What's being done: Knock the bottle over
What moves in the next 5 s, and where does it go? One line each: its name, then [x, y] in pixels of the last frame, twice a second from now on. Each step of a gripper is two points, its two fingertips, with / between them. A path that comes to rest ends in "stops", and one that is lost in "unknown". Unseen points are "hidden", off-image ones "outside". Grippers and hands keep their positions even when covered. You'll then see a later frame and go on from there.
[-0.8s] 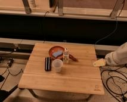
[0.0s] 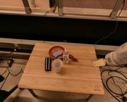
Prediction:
small clear plastic bottle: [66, 56] [66, 56] [66, 56] [66, 56] hidden hidden hidden hidden hidden [72, 46] [80, 33]
robot's right gripper: [106, 61]/[94, 66] [106, 61]/[94, 66] [104, 62]/[95, 65] [99, 63]/[97, 63] [85, 61]/[84, 62] [77, 59]/[77, 59] [72, 57]/[71, 57] [72, 59]/[72, 60] [66, 62]/[65, 62] [64, 51]/[64, 51] [75, 44]/[74, 44]

